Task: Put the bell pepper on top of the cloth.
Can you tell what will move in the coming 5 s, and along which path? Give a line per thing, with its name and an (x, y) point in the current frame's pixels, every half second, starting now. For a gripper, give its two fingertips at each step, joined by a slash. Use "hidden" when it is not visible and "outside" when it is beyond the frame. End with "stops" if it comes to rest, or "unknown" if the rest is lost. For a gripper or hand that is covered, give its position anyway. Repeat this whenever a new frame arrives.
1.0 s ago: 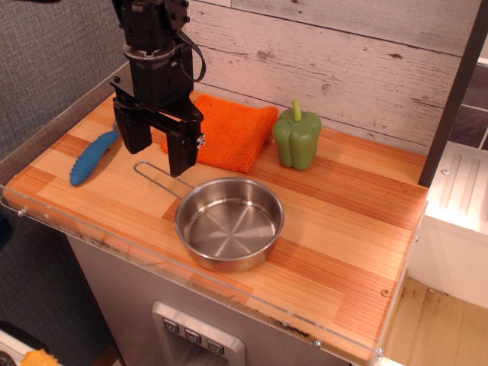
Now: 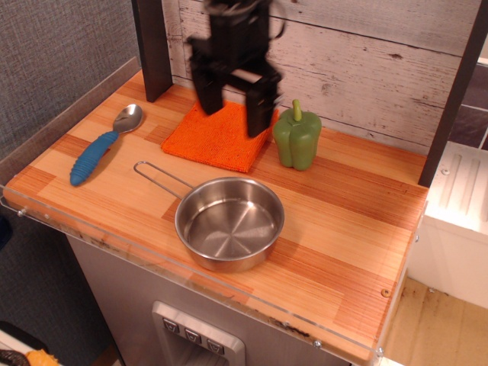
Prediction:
green bell pepper: (297, 138) (297, 137) (299, 136) (300, 135) (296, 136) (249, 121) (203, 105) (195, 104) (191, 109) stops
orange cloth: (220, 133) (220, 133) (220, 133) (220, 133) (220, 133) (214, 132) (208, 130) stops
black robot gripper: (213, 111)/(257, 133) (247, 99)/(290, 119) (264, 105)/(306, 122) (286, 110)/(310, 121) (289, 114)/(299, 117) (241, 99)/(250, 103) (192, 85)/(201, 88) (184, 84)/(194, 87) (181, 88)/(192, 91) (160, 81)/(187, 91) (138, 74)/(181, 91)

